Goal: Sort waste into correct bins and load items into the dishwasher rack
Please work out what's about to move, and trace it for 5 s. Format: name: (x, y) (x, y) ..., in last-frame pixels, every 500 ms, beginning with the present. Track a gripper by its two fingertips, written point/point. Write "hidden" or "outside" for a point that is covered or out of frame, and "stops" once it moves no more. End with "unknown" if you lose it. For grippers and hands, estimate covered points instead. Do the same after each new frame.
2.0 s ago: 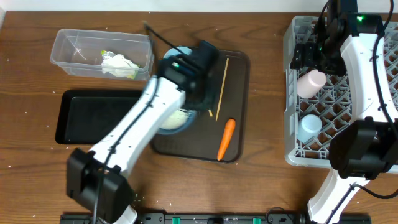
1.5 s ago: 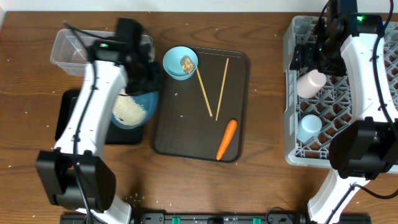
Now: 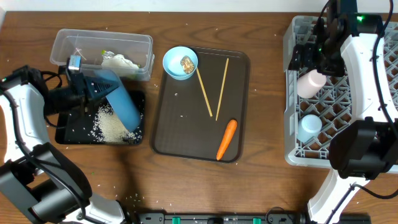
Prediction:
large dark blue plate: (118, 100) (115, 95) (119, 91) (152, 95) (174, 109) (185, 114) (187, 117) (186, 116) (185, 115) (182, 111) (179, 106)
robot's left gripper: (122, 92)/(122, 92) (113, 87)/(113, 87) (115, 85)/(115, 85) (168, 94)/(168, 94) (202, 112)/(203, 112) (203, 119)/(206, 120) (198, 113)/(213, 119) (135, 71)/(159, 69) (112, 82)/(135, 77) stops
robot's right gripper: (291, 68)/(320, 73) (291, 69)/(320, 74) (291, 69)/(320, 74) (290, 69)/(319, 74) (288, 70)/(317, 75) (288, 71)/(317, 76) (275, 64)/(303, 68) (211, 74)/(236, 69) (195, 104)/(210, 100) (199, 109)/(199, 109) (202, 106)/(202, 106)

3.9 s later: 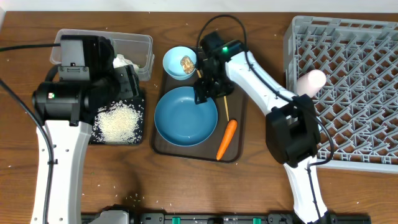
large dark blue plate: (186, 116) (183, 112) (180, 107) (229, 78) (315, 41) (343, 42) (360, 45) hidden hidden hidden hidden
robot's left gripper: (112, 81)/(134, 76) (114, 83)/(137, 78) (115, 83)/(137, 78) (112, 84)/(141, 77) (110, 82)/(143, 74) stops
robot's right gripper: (197, 102)/(213, 98) (197, 110)/(201, 109) (199, 109)/(199, 109) (247, 57)/(247, 57) (360, 50)/(360, 50) (384, 51)/(384, 51) outside outside outside outside outside

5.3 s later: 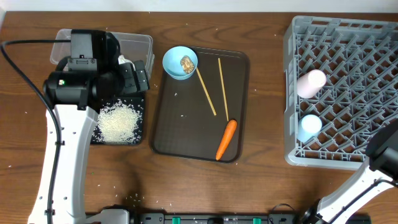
robot's left gripper: (110, 81)/(143, 73) (110, 81)/(143, 73) (110, 81)/(143, 73) (110, 81)/(143, 73) (110, 81)/(143, 73) (110, 81)/(143, 73) (110, 81)/(143, 73) (111, 65)/(143, 57) (172, 51)/(201, 54) (183, 69)/(207, 76) (191, 74)/(194, 75)
robot's right gripper: outside outside outside outside (376, 25)/outside (326, 30)/(359, 13) (237, 41)/(264, 30) (223, 43)/(249, 38) (260, 31)/(288, 29) (273, 42)/(305, 39) (274, 44)/(306, 42)

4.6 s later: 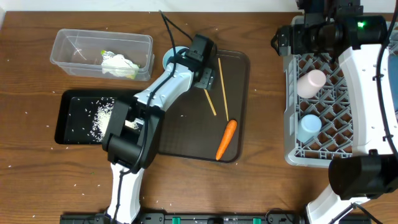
small light blue bowl: (180, 63) (177, 67) (174, 70) (170, 74) (144, 85) (119, 95) (109, 100) (109, 102) (110, 103) (111, 95) (167, 91)
robot's left gripper: (184, 71)/(204, 78) (192, 74)/(193, 74) (188, 78)/(189, 78) (183, 72)/(184, 72) (146, 84)/(147, 84) (121, 90)/(121, 89) (100, 99)/(100, 99) (102, 95)/(102, 94) (108, 101)/(108, 101) (112, 101)/(112, 101) (180, 84)/(181, 84)
robot's right gripper: (273, 43)/(305, 40) (274, 44)/(306, 42) (274, 45)/(306, 43) (274, 48)/(307, 45) (275, 48)/(308, 45) (275, 49)/(308, 46) stops

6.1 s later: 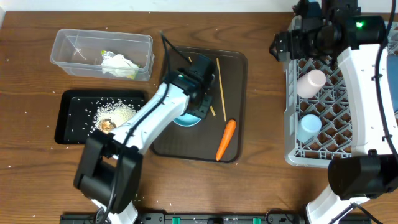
small light blue bowl: (187, 109) (187, 109) (187, 109) (183, 108) (193, 96) (260, 38) hidden hidden hidden (371, 36) (369, 36)
robot's left gripper: (186, 102)/(201, 107) (123, 71)/(156, 66) (103, 75)/(136, 67) stops
robot's right gripper: (270, 48)/(301, 44) (225, 49)/(252, 41) (183, 95)/(200, 88) (188, 99)/(195, 96) (192, 105)/(192, 105) (265, 40)/(265, 40) (380, 12)/(380, 12) outside outside (389, 27)/(389, 27) (382, 27)/(382, 27)

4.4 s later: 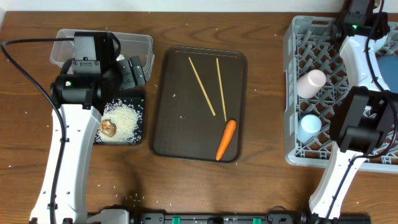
small light blue bowl: (372, 36) (369, 35) (369, 36) (369, 36) (369, 36) (370, 37) (371, 38) (371, 40) (370, 42) (358, 43) (341, 48)
robot's right gripper: (390, 27)/(390, 27) (384, 27)/(384, 27) (382, 27)/(382, 27) (384, 26)/(384, 26) (384, 25)/(384, 25) (385, 26)/(385, 26) (384, 27)/(384, 27) (387, 23)/(387, 23) (383, 29)/(386, 27) (358, 29)/(365, 22) (325, 33)/(339, 12)

